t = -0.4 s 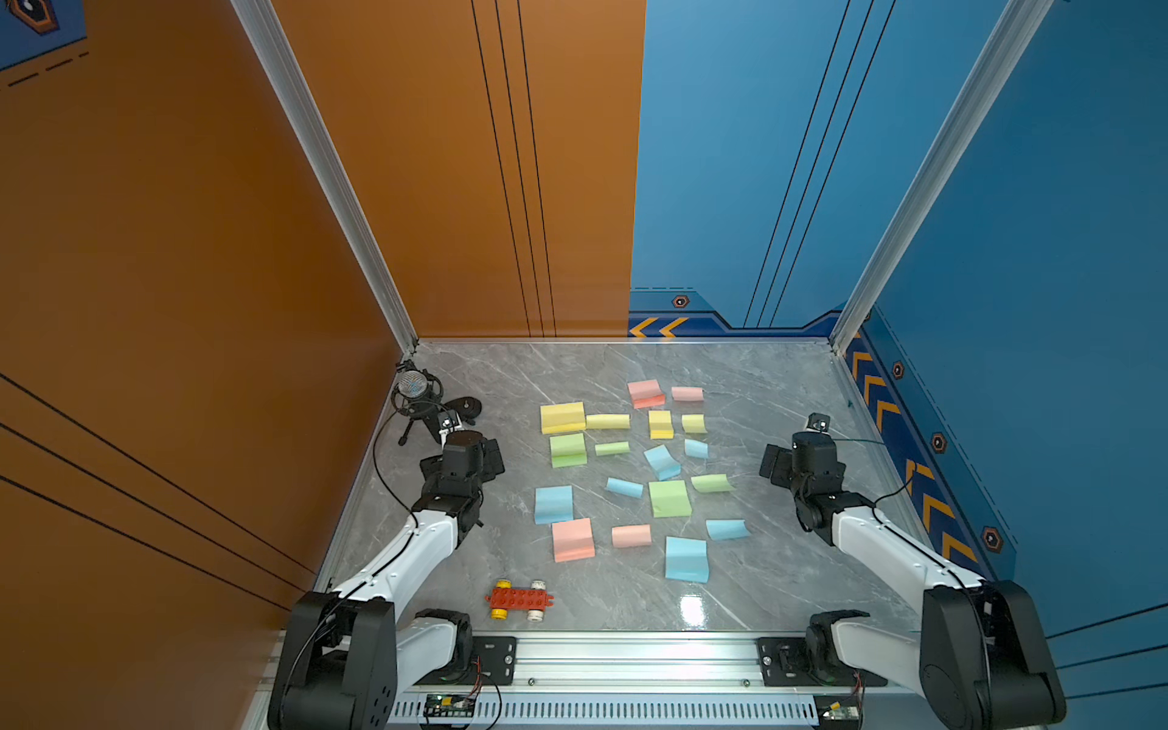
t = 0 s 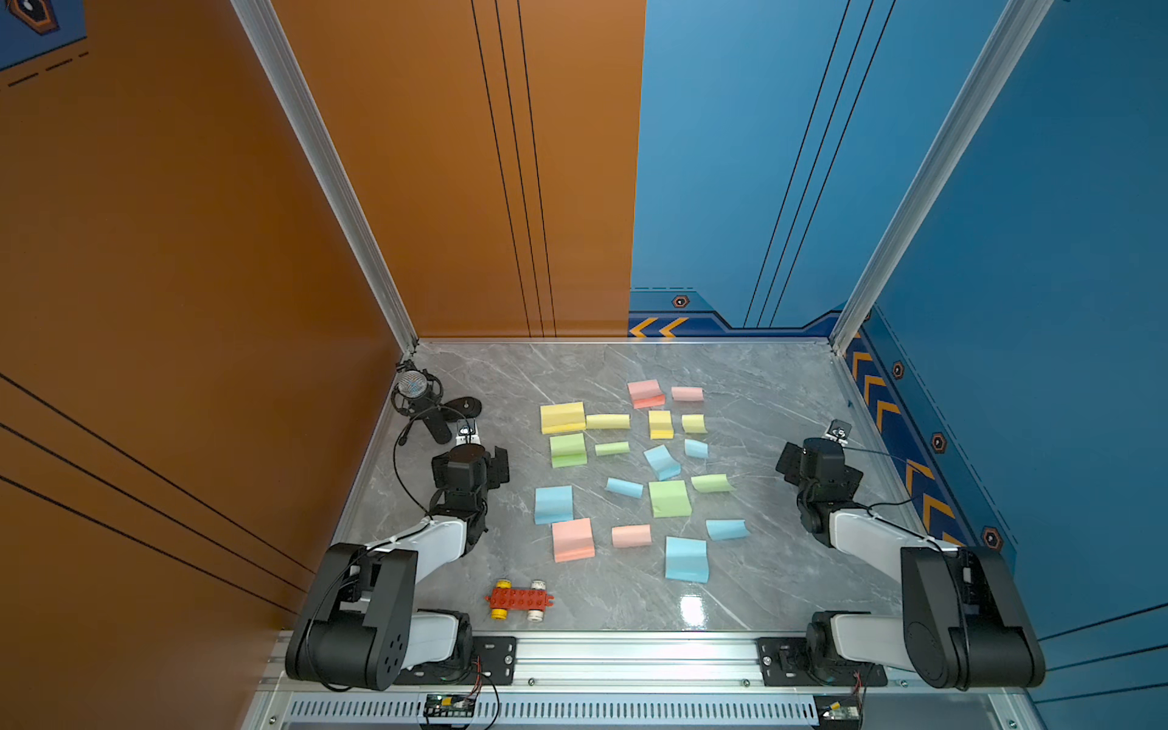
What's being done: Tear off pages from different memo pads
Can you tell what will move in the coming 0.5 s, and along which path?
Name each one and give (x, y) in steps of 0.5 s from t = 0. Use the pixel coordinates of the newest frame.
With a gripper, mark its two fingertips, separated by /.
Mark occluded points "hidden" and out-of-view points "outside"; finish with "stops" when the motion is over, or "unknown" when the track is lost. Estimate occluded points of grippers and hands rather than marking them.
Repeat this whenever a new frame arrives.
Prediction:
robot's right gripper: (797, 448)/(843, 467) (766, 440)/(811, 448)

